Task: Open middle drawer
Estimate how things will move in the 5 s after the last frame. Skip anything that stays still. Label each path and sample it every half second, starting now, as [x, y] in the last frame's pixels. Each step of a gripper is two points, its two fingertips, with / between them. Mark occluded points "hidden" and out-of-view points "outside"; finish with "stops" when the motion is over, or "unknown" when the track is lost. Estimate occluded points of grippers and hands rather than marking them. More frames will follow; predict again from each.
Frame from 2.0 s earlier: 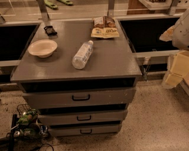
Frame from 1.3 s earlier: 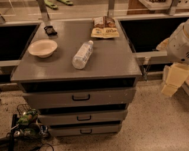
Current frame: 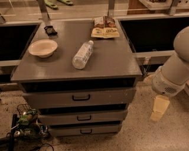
robot gripper: [144, 81]/[154, 120] [142, 84]/[152, 123] [144, 89]/[152, 131] [131, 104]/[142, 147] [121, 114]/[137, 150] [120, 113]/[132, 150] [116, 109]/[120, 150] [114, 108]/[115, 149] [115, 109]/[116, 150] [111, 113]/[110, 150] [103, 116]/[103, 150]

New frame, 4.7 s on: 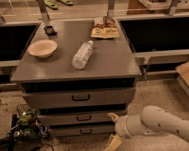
robot gripper: [108, 114]/[107, 150] [101, 117]/[100, 150] [99, 119]/[98, 150] [99, 118]/[97, 150] [97, 115]/[91, 148] [92, 113]/[87, 145] [88, 112]/[82, 143] [85, 111]/[79, 142] [83, 114]/[77, 145] [81, 117]/[76, 147] [80, 116]/[74, 147]

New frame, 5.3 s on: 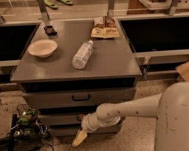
robot gripper: [79, 115]/[74, 145] [79, 116]/[74, 147] [79, 117]/[74, 148] [79, 118]/[74, 149] [78, 120]/[75, 150] [77, 122]/[76, 150] [77, 122]/[76, 150] [80, 120]/[77, 150] [80, 119]/[78, 145] [80, 117]/[78, 145] [80, 118]/[77, 148]

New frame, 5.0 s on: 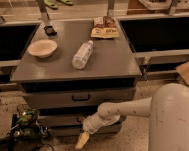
gray drawer with black handle: [83, 118] [83, 120] [83, 121] [83, 121] [83, 121] [83, 121] [83, 122] [83, 122] [83, 123] [83, 123] [83, 125]
robot gripper: [80, 118]/[77, 148] [78, 122]/[80, 150] [77, 126]/[84, 150] [79, 127]/[87, 150] [80, 126]/[87, 150] [79, 126]/[86, 150] [78, 127]/[84, 150] [78, 127]/[85, 150] [78, 129]/[85, 150] [78, 130]/[85, 150] [78, 133]/[87, 150]

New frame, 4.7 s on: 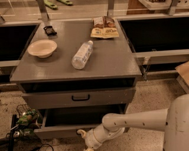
gray drawer with black handle: [83, 124] [83, 125] [83, 127] [84, 129] stops
robot gripper: [78, 131]/[86, 150] [78, 135]/[87, 150] [78, 140]/[89, 150] [80, 145]/[92, 150] [81, 148]/[94, 150] [83, 146]/[95, 150] [85, 143]/[96, 150] [86, 142]/[95, 150] [83, 143]/[93, 150] [80, 145]/[91, 150] [78, 146]/[90, 150]

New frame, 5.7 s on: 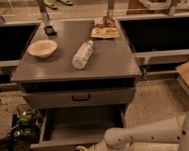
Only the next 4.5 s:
robot gripper: [76, 148]/[88, 150] [78, 150]/[90, 150] [82, 148]/[92, 150] [83, 146]/[93, 150] [81, 147]/[91, 150] [77, 148]/[89, 150] [76, 148]/[87, 150] [78, 147]/[86, 150] [79, 147]/[85, 150] [79, 148]/[87, 150]

